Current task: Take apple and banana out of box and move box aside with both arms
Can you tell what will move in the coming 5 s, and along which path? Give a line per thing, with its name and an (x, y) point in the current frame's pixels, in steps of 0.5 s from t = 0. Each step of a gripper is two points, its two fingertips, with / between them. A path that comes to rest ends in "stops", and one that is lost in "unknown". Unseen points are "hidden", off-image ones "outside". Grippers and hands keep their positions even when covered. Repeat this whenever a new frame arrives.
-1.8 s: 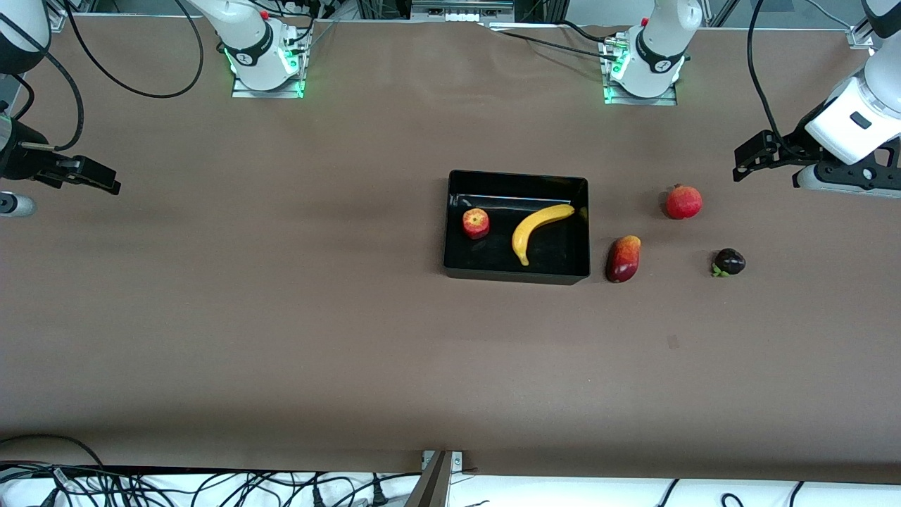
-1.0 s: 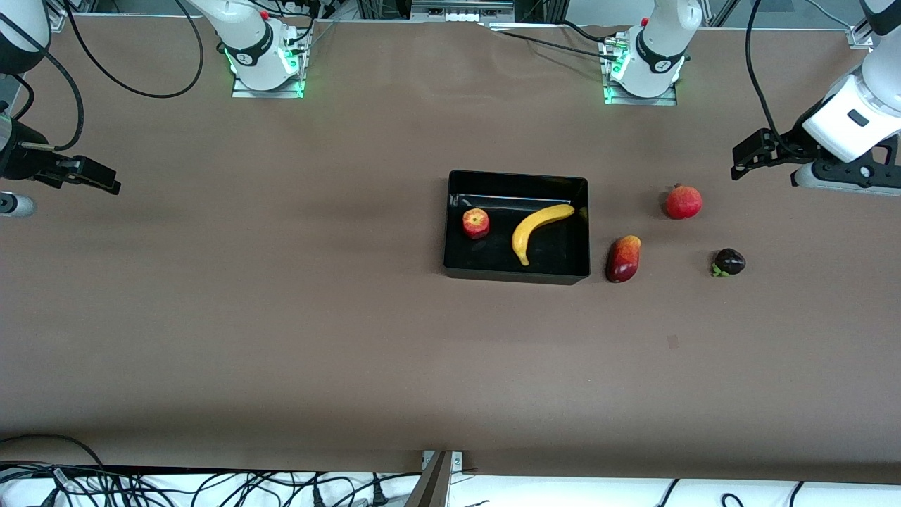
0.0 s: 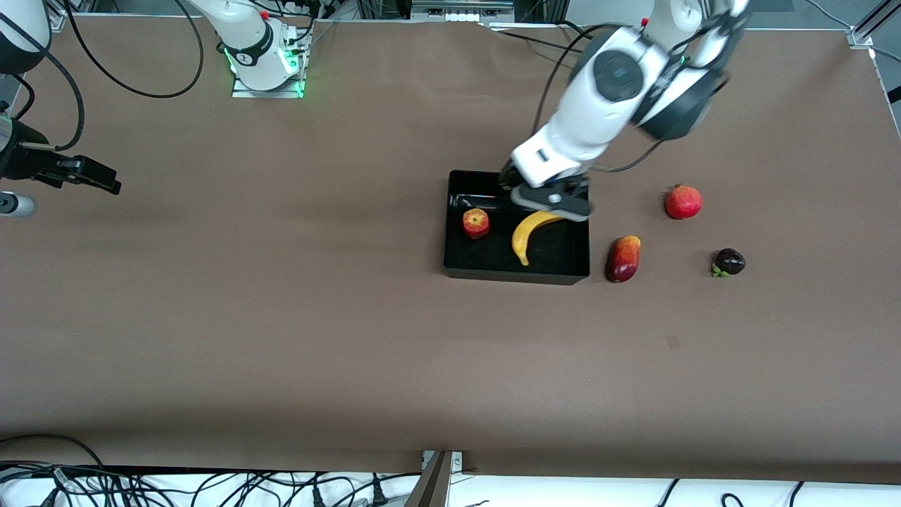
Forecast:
small red-yellow apple: (476, 223) (476, 223) hidden hidden hidden hidden hidden hidden (664, 251) stops
robot's left gripper: (509, 195)/(551, 207) (461, 207)/(497, 219) (455, 214)/(490, 226) (459, 217)/(494, 229) (461, 218)/(490, 230) (468, 224)/(493, 235) (550, 227)/(579, 240) (629, 236)/(655, 253) (655, 243)/(678, 261) (653, 244)/(675, 262) (646, 228)/(679, 253)

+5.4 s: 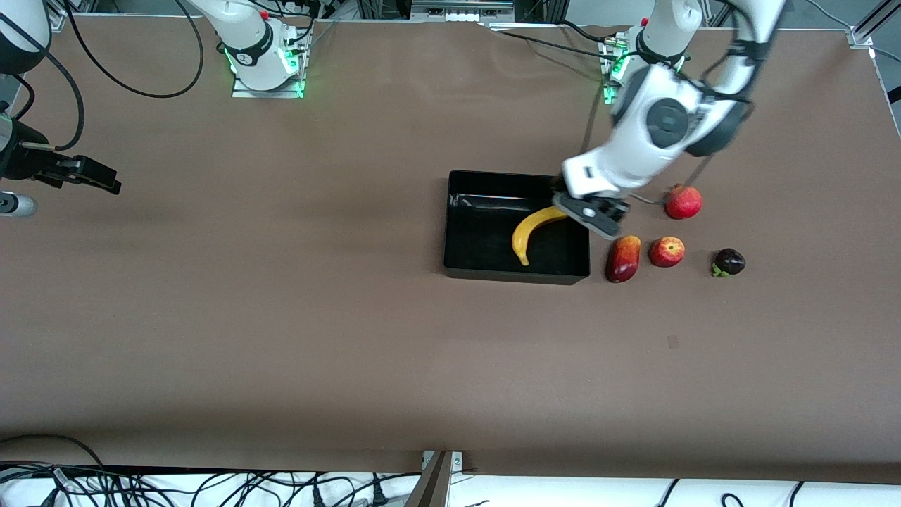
yellow banana: (536, 228) (536, 228) (536, 228) (536, 228) (543, 236) (563, 236) (592, 254) (620, 279) (649, 305) (658, 313) (659, 313)
robot's left gripper: (559, 200)/(594, 222) (527, 205)/(558, 226) (525, 209)/(555, 230) (527, 214)/(553, 234) (535, 227)/(545, 234) (555, 225)/(566, 232) (602, 226)/(614, 233) (647, 275)/(657, 284) (652, 299)/(662, 308) (670, 296)/(701, 324) (748, 186)/(803, 206)
robot's right gripper: (64, 183)/(116, 189) (64, 183)/(116, 189) (64, 183)/(116, 189) (64, 183)/(116, 189) (64, 183)/(116, 189) (65, 183)/(117, 189) (95, 187)/(147, 190) (255, 210)/(301, 209) (390, 226)/(430, 233) (440, 224)/(466, 227) (448, 230)/(449, 230)

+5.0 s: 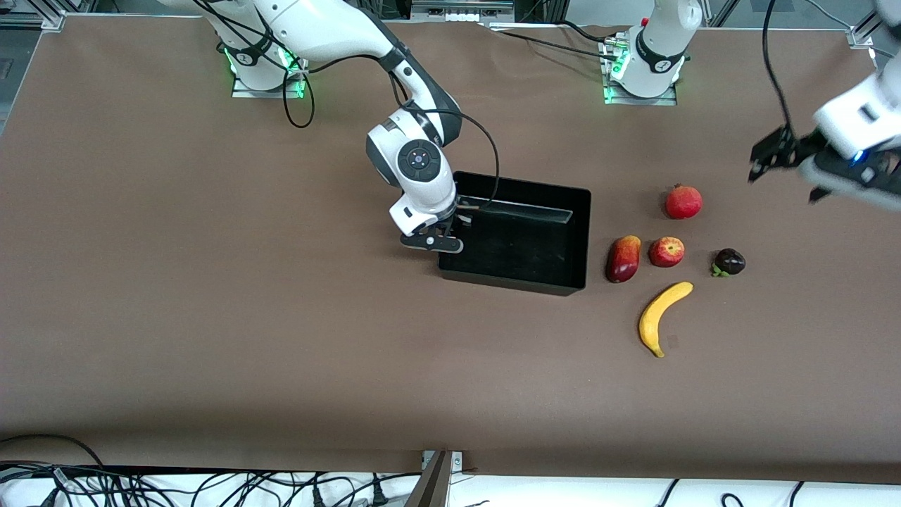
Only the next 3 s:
black rectangular box: (515, 232) (424, 239) (297, 245) (254, 245) stops
robot's left gripper: (752, 179)/(807, 198) (762, 160)/(819, 172) stops
robot's right gripper: (447, 230)/(448, 230) (345, 242)/(347, 242) (206, 255)/(207, 255) (184, 247)/(185, 247) (142, 235)/(171, 235) (72, 207)/(123, 202) (73, 192)/(124, 190)

